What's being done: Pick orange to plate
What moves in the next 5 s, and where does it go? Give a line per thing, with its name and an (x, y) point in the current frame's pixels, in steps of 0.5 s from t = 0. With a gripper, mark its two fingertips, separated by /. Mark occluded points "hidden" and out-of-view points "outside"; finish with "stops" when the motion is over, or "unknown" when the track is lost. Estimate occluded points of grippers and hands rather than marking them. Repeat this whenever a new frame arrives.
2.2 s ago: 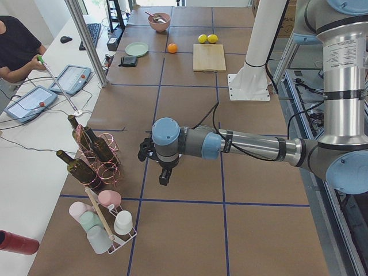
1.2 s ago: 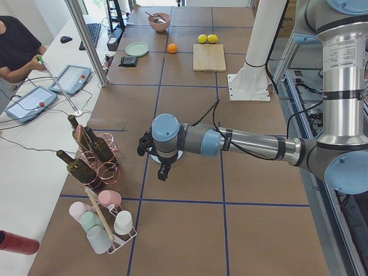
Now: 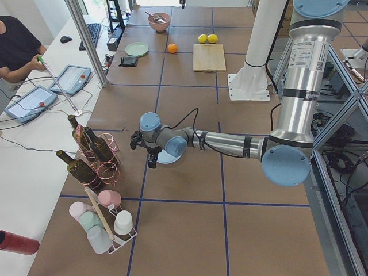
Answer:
light blue plate: (167, 151) (167, 151) (167, 151) (167, 151) (167, 151) (169, 142) (175, 113) (180, 84) stops
robot's left gripper: (155, 167)/(160, 152) (157, 169)/(162, 157) (160, 170)/(164, 159) (161, 170)/(165, 160) (163, 169)/(167, 160) (166, 159)/(166, 158) (169, 122)/(170, 121) (178, 95)/(178, 94) (183, 91)/(183, 91) (183, 92)/(183, 92) (182, 92)/(182, 84)
robot's right gripper: (183, 9)/(180, 5) (183, 10)/(181, 6) (183, 10)/(180, 6) (183, 10)/(180, 6) (183, 10)/(180, 6) (182, 10)/(180, 6) (182, 11)/(180, 8) (180, 15)/(179, 12) (180, 18)/(179, 15) (178, 24)/(178, 22) (176, 37)/(176, 33)

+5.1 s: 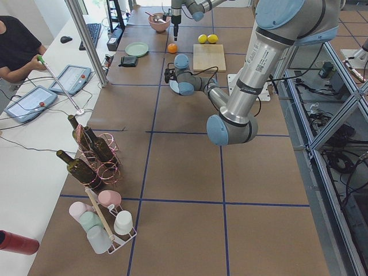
orange: (172, 48) (172, 48) (172, 48) (172, 48) (173, 53) (177, 63) (180, 72) (182, 79) (182, 82) stops
robot's left gripper: (181, 93)/(182, 83) (181, 95)/(181, 83) (180, 95)/(181, 82) (179, 94)/(180, 82) (173, 103)/(176, 89) (163, 121)/(169, 107) (160, 129)/(166, 116) (160, 130)/(166, 116) (160, 129)/(166, 116) (160, 129)/(166, 115) (160, 135)/(168, 121)
robot's right gripper: (175, 41)/(176, 37) (173, 49)/(174, 43) (172, 52)/(173, 46) (172, 52)/(173, 47) (170, 54)/(171, 50) (173, 68)/(176, 65) (179, 79)/(181, 75) (182, 83)/(184, 79) (181, 85)/(183, 80) (180, 83)/(183, 78) (177, 57)/(180, 54)

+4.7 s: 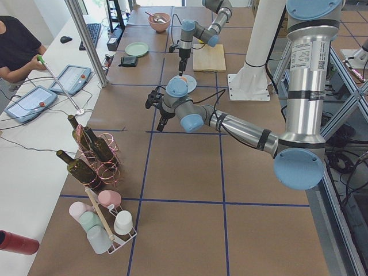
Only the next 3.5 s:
robot's left gripper: (160, 129)/(167, 116) (161, 142)/(170, 128) (158, 155)/(168, 141) (149, 163)/(158, 147) (154, 170)/(163, 153) (159, 176)/(166, 158) (158, 185)/(165, 166) (157, 186)/(164, 166)
robot's right gripper: (180, 77)/(183, 72) (174, 41)/(177, 39) (174, 22)/(174, 19) (181, 10)/(178, 6) (184, 8)/(182, 4) stops

